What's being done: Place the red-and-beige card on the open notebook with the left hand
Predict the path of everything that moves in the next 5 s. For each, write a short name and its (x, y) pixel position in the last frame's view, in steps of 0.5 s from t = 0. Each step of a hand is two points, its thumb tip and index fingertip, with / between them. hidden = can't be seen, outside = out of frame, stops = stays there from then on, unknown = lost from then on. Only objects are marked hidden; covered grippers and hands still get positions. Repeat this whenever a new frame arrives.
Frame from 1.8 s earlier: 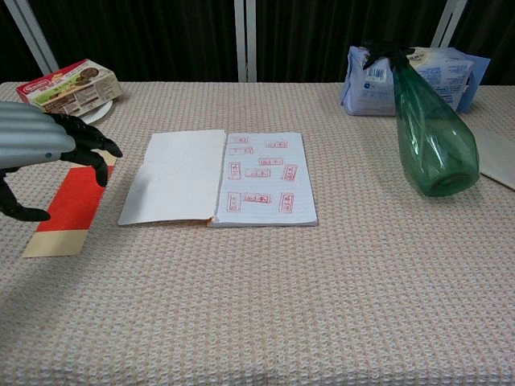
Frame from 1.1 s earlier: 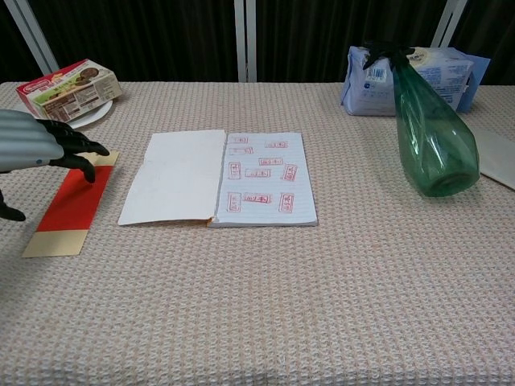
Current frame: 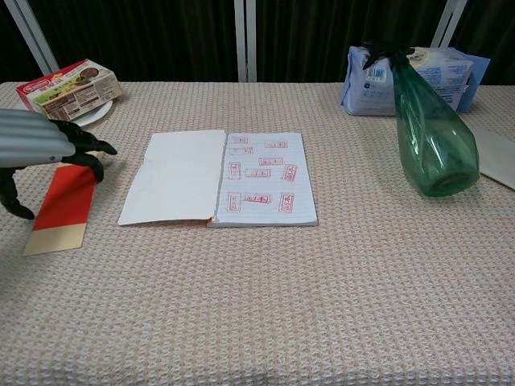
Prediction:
red-and-beige card: (65, 202) (45, 202) (46, 201) (48, 199) (60, 181) (133, 168) (232, 168) (266, 179) (264, 176) (264, 171) (260, 173)
left hand: (33, 217)/(99, 180) (11, 219)/(76, 178) (15, 217)/(76, 179) (22, 213)/(79, 180) (38, 195)/(89, 164) (112, 179)/(158, 151) (207, 174)/(250, 149) (242, 184)/(279, 161) (240, 180)/(277, 162) (241, 171)/(276, 159) (234, 165)/(271, 149)

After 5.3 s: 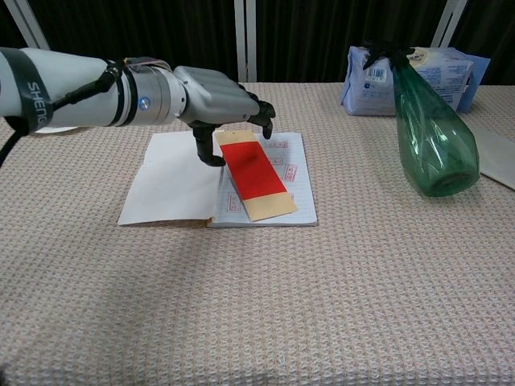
red-and-beige card: (254, 175) (254, 175) (254, 175) (258, 175) (261, 175) (258, 175) (250, 177) (241, 179) stops
left hand: (224, 162)/(267, 138) (220, 123)/(227, 130) (204, 134)/(208, 141) (223, 134)/(226, 140) (257, 146)/(262, 151) (279, 165)/(283, 168) (264, 174)/(266, 177) (251, 174)/(254, 178) (232, 172)/(235, 176) (248, 163)/(250, 168) (265, 166)/(266, 172)

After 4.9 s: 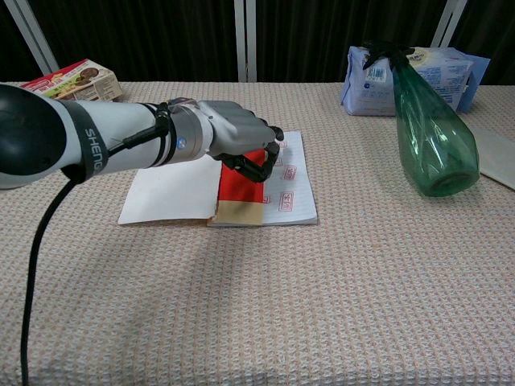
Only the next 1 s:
red-and-beige card: (242, 178) (231, 176) (231, 176)
open notebook with red stamps: (220, 179) (209, 177) (209, 177)
left hand: (267, 166)/(268, 173) (257, 162)/(257, 168) (211, 109)/(229, 97)

